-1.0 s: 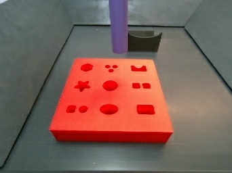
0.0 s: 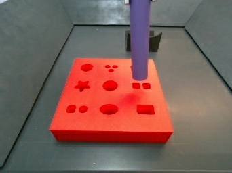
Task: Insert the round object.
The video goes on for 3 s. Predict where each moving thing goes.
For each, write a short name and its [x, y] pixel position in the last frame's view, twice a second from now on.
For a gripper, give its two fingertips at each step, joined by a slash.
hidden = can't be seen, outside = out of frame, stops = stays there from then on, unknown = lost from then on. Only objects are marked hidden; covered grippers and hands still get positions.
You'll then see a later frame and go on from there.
purple cylinder peg: [140, 39] [116, 44] [112, 49] [109, 53] [109, 59] [109, 66] [108, 72]
robot gripper: [129, 4]/[151, 1] [102, 13]/[124, 11] [98, 19]/[119, 18] [96, 25]/[116, 25] [97, 34]/[117, 34] [98, 42]/[117, 43] [99, 48]/[117, 50]

